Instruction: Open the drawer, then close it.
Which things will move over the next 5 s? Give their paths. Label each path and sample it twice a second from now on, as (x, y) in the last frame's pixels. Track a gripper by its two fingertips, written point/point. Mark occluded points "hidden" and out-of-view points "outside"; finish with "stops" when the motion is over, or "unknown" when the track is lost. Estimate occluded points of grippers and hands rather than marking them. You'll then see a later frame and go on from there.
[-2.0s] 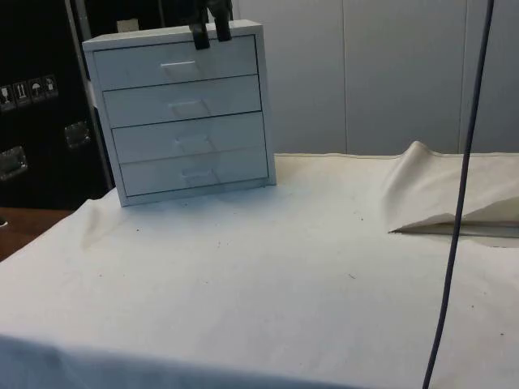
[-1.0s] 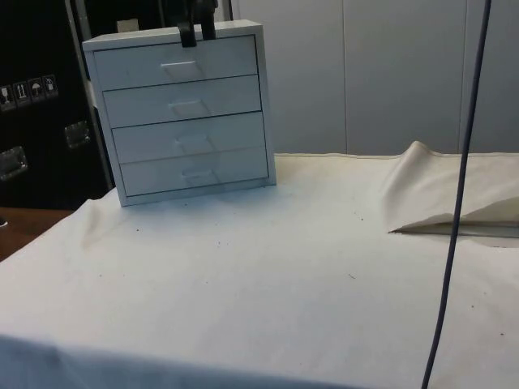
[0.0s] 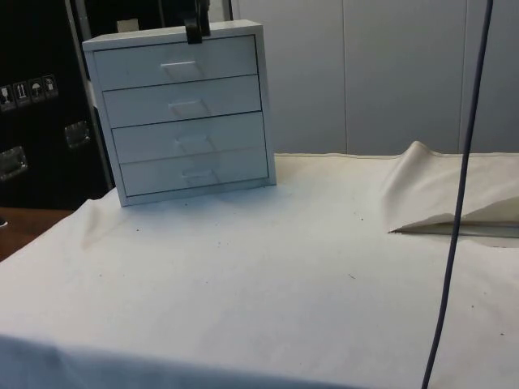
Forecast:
black two-finger gripper: (195, 42)/(204, 35) (187, 49)/(192, 40) (183, 55)/(184, 45) (181, 58)/(179, 46) (181, 60)/(177, 45) (180, 67)/(176, 50) (175, 73)/(173, 56) (176, 79)/(173, 63) (178, 83)/(175, 67) (178, 85)/(176, 70) (177, 86)/(176, 74)

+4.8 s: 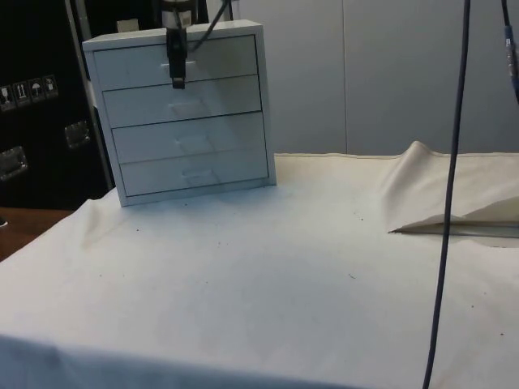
white metal drawer: (176, 62) (175, 63) (175, 65) (174, 64) (174, 61) (173, 66) (172, 70) (173, 74) (172, 75) (172, 78) (175, 88)
black two-finger gripper: (178, 87)/(177, 73) (176, 86)/(174, 75) (176, 76)/(175, 71) (174, 72)/(173, 68) (172, 69)/(171, 65) (172, 76)/(171, 72) (170, 83)/(169, 79) (172, 89)/(171, 84) (171, 91)/(170, 87) (169, 95)/(169, 90) (169, 106)/(168, 101)

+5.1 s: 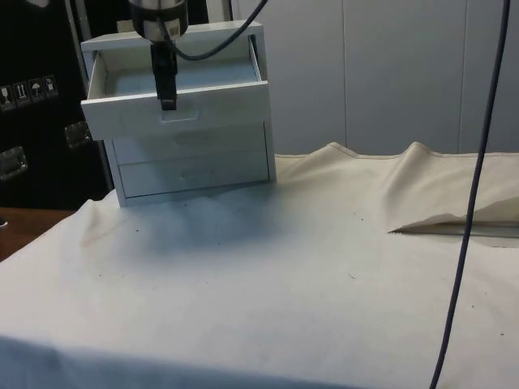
white metal drawer: (176, 90) (176, 90) (176, 90) (176, 90) (176, 90) (176, 90) (176, 90) (177, 89) (177, 84) (178, 79) (178, 72)
black two-finger gripper: (169, 109)/(168, 103) (162, 119)/(161, 113) (157, 128)/(156, 122) (153, 131)/(154, 123) (152, 124)/(154, 115) (154, 127)/(157, 115) (168, 146)/(170, 131) (179, 142)/(180, 127) (182, 131)/(183, 116) (184, 119)/(185, 104) (184, 107)/(185, 93)

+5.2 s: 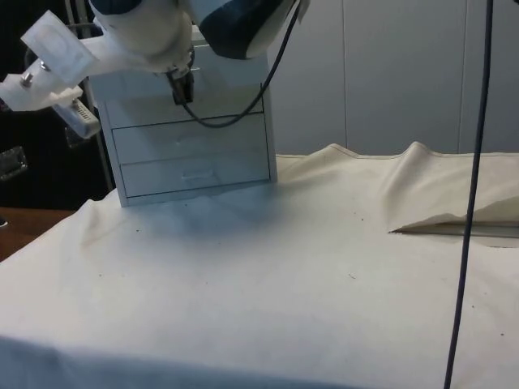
black two-finger gripper: (183, 103)/(184, 89) (178, 99)/(181, 85) (175, 101)/(180, 87) (170, 101)/(177, 87) (166, 100)/(175, 86) (163, 100)/(173, 86) (161, 100)/(171, 86) (159, 95)/(169, 81) (156, 89)/(167, 75) (154, 85)/(166, 71) (153, 84)/(165, 70)

